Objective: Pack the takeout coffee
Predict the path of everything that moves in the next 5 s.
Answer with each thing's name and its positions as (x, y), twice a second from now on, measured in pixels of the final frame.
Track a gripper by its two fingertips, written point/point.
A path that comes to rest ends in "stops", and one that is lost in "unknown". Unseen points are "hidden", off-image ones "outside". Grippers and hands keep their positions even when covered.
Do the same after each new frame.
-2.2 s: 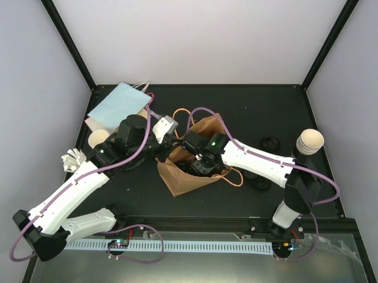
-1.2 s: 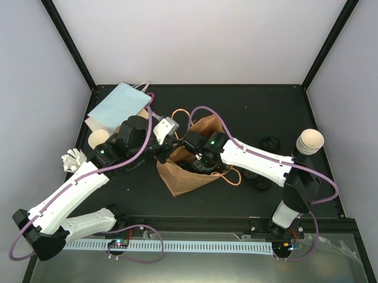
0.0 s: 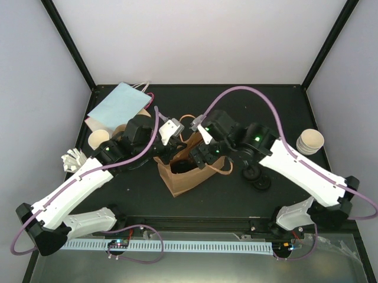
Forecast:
brown paper bag: (191, 159) (191, 155) (204, 144) (215, 136) stops
coffee cup with black lid: (182, 169) (181, 167) (193, 157) hidden hidden hidden hidden hidden hidden hidden hidden
left gripper: (186, 144)/(184, 147) (187, 138)/(185, 141) (197, 123)/(195, 126) (206, 110)/(205, 113) (191, 105)/(189, 109) (151, 124)/(150, 136) (118, 147)/(119, 161) (101, 153)/(106, 161) (91, 154)/(98, 159) (88, 152)/(92, 154) (86, 145)/(88, 146)
right gripper: (192, 154)/(201, 169) (211, 143)/(218, 159) (239, 138)/(243, 156) (262, 132)/(262, 154) (258, 135)/(259, 156) (249, 146)/(252, 166) (243, 154)/(247, 174) stops

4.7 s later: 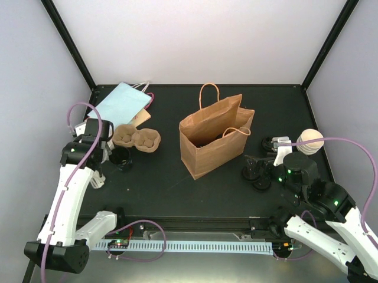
white wrapped straw: hidden hidden (96, 126) (113, 118) (142, 105) (165, 109) (191, 121) (201, 142) hidden hidden hidden
left gripper: (87, 150)/(90, 152) (84, 140)/(86, 142) (86, 128)/(87, 130) (99, 118)/(101, 121) (121, 109)/(123, 112) (143, 109)/(145, 112) (169, 114)/(172, 117) (161, 112)/(172, 119) (111, 130)/(123, 141) (89, 145)/(104, 154) (84, 149)/(100, 156)

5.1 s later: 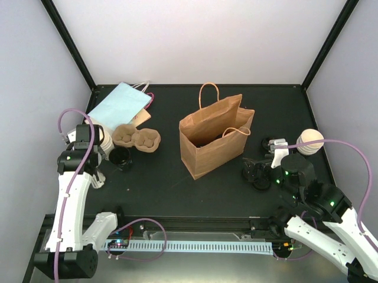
white wrapped straw: hidden hidden hidden (79, 140) (82, 140) (88, 144) (88, 143) (89, 150) hidden hidden hidden
left gripper: (84, 150)/(99, 156) (83, 151)/(94, 155) (83, 149)/(89, 151) (82, 145)/(85, 146) (82, 143)/(85, 143) (88, 151)/(91, 152) (88, 152)/(91, 153) (88, 145)/(95, 149) (94, 137)/(105, 145) (96, 138)/(108, 147) (92, 134)/(104, 141)

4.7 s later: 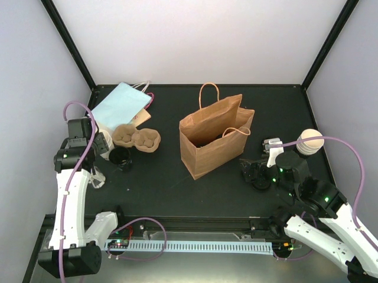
white wrapped straw: hidden hidden (87, 152) (87, 150) (86, 151) (82, 148) (79, 138) (95, 126) (130, 108) (163, 97) (185, 100)
left gripper: (94, 141)/(106, 150) (90, 127)/(102, 133) (85, 122)/(96, 124) (81, 129)/(87, 129) (78, 131)/(82, 131) (73, 128)/(76, 127) (68, 120)/(72, 118) (83, 107)/(86, 107) (115, 83)/(118, 85) (147, 68)/(150, 72) (170, 78)/(176, 84)
right gripper: (239, 159)/(244, 179) (237, 160)/(243, 179) (235, 161)/(242, 180) (232, 161)/(239, 180) (230, 162)/(238, 180) (230, 162)/(238, 180) (228, 162)/(237, 180) (228, 161)/(236, 180) (228, 161)/(236, 179) (229, 160)/(237, 179) (233, 158)/(239, 177)

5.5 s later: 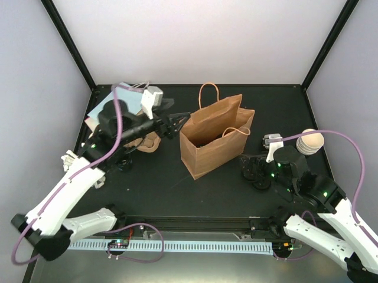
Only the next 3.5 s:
left gripper: (174, 101)/(190, 115) (158, 133)/(168, 136) (134, 129)/(142, 130) (135, 129)/(143, 130) (133, 132)/(142, 135) stops
right gripper: (240, 154)/(244, 175) (256, 142)/(257, 162) (261, 135)/(258, 156) (260, 132)/(256, 152) (260, 132)/(257, 151) (260, 131)/(257, 150) (259, 126)/(256, 145) (259, 126)/(256, 144)

